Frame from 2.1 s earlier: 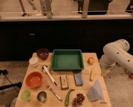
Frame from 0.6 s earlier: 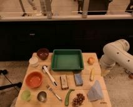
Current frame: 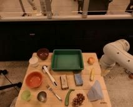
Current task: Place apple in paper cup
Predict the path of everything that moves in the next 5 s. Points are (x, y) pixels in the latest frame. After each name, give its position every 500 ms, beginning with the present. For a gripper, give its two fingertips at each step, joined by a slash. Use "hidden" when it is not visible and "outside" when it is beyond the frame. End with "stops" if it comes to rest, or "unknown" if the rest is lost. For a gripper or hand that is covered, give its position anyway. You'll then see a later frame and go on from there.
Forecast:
robot's right gripper: (102, 76)/(99, 64) (99, 71)/(96, 60) (100, 69)/(92, 60) (101, 69)/(91, 62) (101, 67)/(90, 61) (99, 63)/(88, 59) (97, 60)/(87, 58) (95, 59)/(85, 57) (95, 60)/(85, 58) (95, 61)/(86, 58) (96, 62)/(86, 59)

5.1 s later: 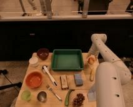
red-yellow apple: (91, 61) (91, 61) (92, 61) (92, 61) (92, 61) (91, 60) (91, 60) (93, 61) (94, 61) (95, 61) (95, 60)
robot's right gripper: (96, 62)/(86, 59) (96, 62)/(86, 59) (97, 62)/(87, 60) (97, 63)/(88, 61) (97, 63)/(88, 61) (97, 63)/(87, 61) (95, 61)/(86, 60) (94, 62)/(90, 61) (94, 62)/(93, 62) (94, 61)/(94, 61) (94, 60)/(93, 60)

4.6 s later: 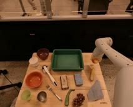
red-yellow apple: (95, 60) (95, 60) (94, 59) (93, 58) (91, 58) (85, 57) (81, 56) (79, 56) (76, 55) (69, 54) (65, 51)
robot's right gripper: (95, 61)/(94, 61) (93, 60)/(92, 60) (93, 60)/(92, 60) (90, 59)/(90, 59) (91, 58)/(90, 58) (87, 58)/(86, 57) (79, 56)/(78, 56) (79, 56)/(78, 56) (76, 55)/(75, 55) (69, 54)/(69, 53) (65, 52)/(64, 51)

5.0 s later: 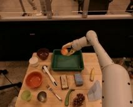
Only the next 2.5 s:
red-yellow apple: (65, 51) (64, 51) (60, 52) (56, 53) (51, 53) (46, 53)
robot's right gripper: (65, 52)/(64, 51) (65, 52)/(64, 51) (62, 53)/(62, 52) (56, 53)/(55, 52) (51, 54)/(50, 53) (46, 54)/(45, 53)

